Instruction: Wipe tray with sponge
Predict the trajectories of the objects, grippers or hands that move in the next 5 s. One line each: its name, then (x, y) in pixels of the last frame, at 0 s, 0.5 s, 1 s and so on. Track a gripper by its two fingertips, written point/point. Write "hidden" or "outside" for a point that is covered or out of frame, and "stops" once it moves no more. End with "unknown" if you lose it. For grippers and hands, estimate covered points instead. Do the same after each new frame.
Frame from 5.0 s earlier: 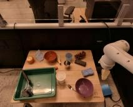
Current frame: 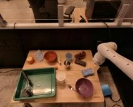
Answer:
blue sponge: (88, 72) (88, 72) (88, 72) (88, 72) (88, 72) (88, 72) (88, 72) (88, 72) (87, 72) (87, 72) (88, 70)
robot's right gripper: (93, 71)/(92, 59) (92, 73)/(92, 61) (92, 74)/(91, 62) (91, 74)/(91, 63) (91, 74)/(91, 63) (91, 74)/(90, 64) (91, 75)/(89, 64) (91, 76)/(86, 66) (88, 75)/(85, 69) (87, 71)/(87, 70) (88, 68)/(88, 67)

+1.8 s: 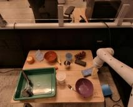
blue sponge: (88, 72) (88, 72) (88, 72) (88, 72) (88, 72) (87, 72) (88, 70) (87, 69) (87, 69) (86, 69) (85, 68)
robot's right gripper: (91, 74)/(91, 63) (91, 73)/(90, 64) (91, 74)/(90, 64) (91, 76)/(87, 65) (90, 76)/(85, 67) (87, 72)/(86, 70) (88, 69)/(87, 69) (88, 67)/(88, 66) stops

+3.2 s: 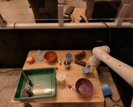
blue sponge: (88, 70) (87, 69) (86, 69) (86, 69) (85, 68) (84, 68) (83, 68) (83, 67) (82, 67) (81, 67) (80, 66)
robot's right gripper: (88, 68)/(88, 67) (89, 67)/(88, 66) (90, 65)/(89, 65) (88, 67)/(88, 66) (87, 67)/(87, 66) (86, 67)/(86, 66) (85, 67)/(85, 66) (84, 67)/(83, 66) (82, 66)/(82, 66) (81, 66)/(80, 65) (80, 65)/(80, 64)

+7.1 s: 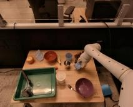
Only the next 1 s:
blue sponge: (79, 65) (77, 65) (74, 65)
robot's right gripper: (79, 64)/(78, 63) (77, 64)/(77, 63) (74, 63)/(73, 63)

